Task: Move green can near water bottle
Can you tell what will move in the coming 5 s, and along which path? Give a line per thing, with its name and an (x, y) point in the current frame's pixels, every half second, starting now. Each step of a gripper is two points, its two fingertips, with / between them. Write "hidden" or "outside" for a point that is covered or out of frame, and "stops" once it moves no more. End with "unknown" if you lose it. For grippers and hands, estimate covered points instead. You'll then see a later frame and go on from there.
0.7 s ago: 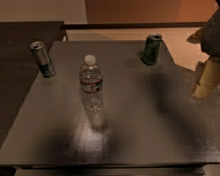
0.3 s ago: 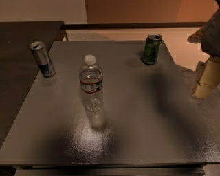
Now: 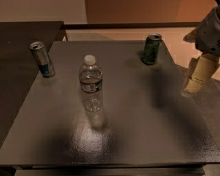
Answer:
green soda can: (152, 49) (152, 49) (152, 49) (152, 49) (152, 49) (152, 49) (152, 49) (151, 49) (147, 49) (143, 54) (136, 63)
robot gripper: (186, 94)/(185, 39) (172, 81)/(178, 36) (162, 70)/(172, 36) (155, 62)/(166, 37) (150, 56)/(159, 38) (149, 53)/(157, 39) (148, 50)/(156, 39) (147, 48)/(154, 39) (145, 49)/(151, 40) (141, 54)/(147, 43) (137, 64)/(140, 50)

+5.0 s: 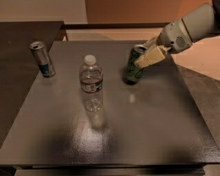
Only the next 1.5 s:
green soda can: (136, 63) (126, 74) (118, 80) (116, 82)
robot gripper: (137, 64)/(140, 50) (126, 75)/(129, 60) (118, 83)/(120, 66) (116, 85)/(117, 68)

